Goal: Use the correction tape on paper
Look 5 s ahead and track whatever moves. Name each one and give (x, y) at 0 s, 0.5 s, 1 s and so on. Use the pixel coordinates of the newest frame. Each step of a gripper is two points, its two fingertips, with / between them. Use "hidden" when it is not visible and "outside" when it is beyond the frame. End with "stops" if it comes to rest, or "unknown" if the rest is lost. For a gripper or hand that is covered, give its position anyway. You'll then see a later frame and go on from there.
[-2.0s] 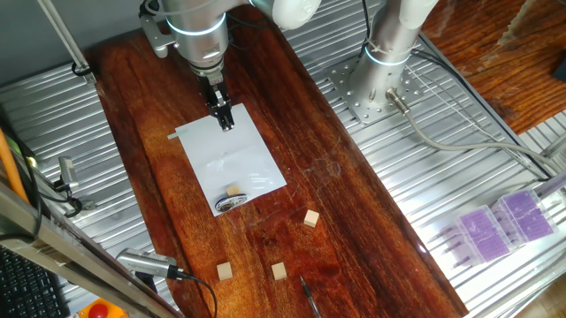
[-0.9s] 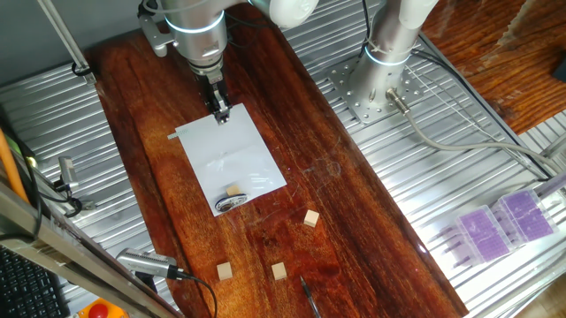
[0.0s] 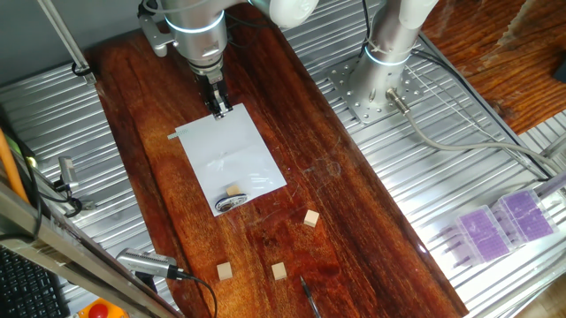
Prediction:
gripper: (218, 117)/(218, 117) (218, 117)/(218, 117) (218, 117)/(218, 117) (218, 117)/(218, 117) (219, 116)/(219, 116) (201, 131)/(201, 131) (193, 146)/(193, 146) (193, 145)/(193, 145) (199, 151)/(199, 151) (219, 151)/(219, 151) (219, 154)/(219, 154)

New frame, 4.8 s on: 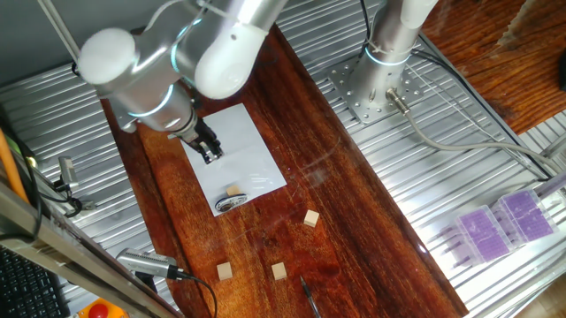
gripper: (219, 154)/(219, 154) (220, 153)/(220, 153) (223, 166)/(220, 160) (227, 179)/(224, 173) (229, 179)/(225, 173) (228, 192)/(225, 186) (228, 194)/(225, 188) (229, 195)/(226, 190) (228, 201)/(223, 192) stops

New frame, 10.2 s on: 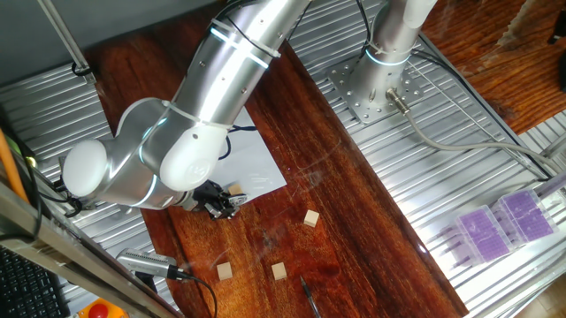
correction tape dispenser: (231, 202) (232, 202) (232, 202) (232, 203) (232, 204) (229, 201) (218, 200) (215, 189) (214, 183) (213, 176) (213, 172)
gripper: (235, 208)/(228, 197) (237, 208)/(229, 197) (238, 208)/(231, 197) (236, 207)/(232, 201) (236, 206)/(233, 202) (233, 204)/(230, 200) (220, 204)/(217, 200) (218, 193)/(215, 189) (217, 183)/(213, 180) (219, 179)/(215, 176) (218, 177)/(214, 174)

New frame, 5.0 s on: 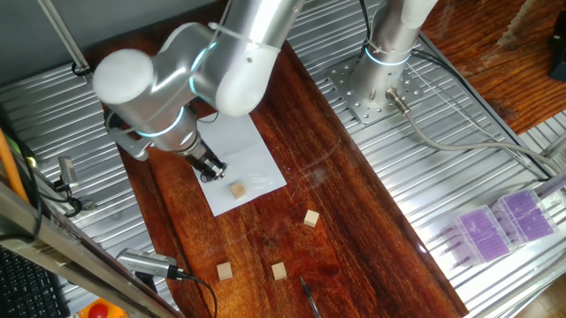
correction tape dispenser: (213, 172) (214, 169) (215, 166) (215, 161) (215, 156) stops
gripper: (218, 177)/(214, 174) (217, 171)/(213, 169) (218, 170)/(214, 168) (218, 170)/(214, 168) (217, 158)/(213, 156) stops

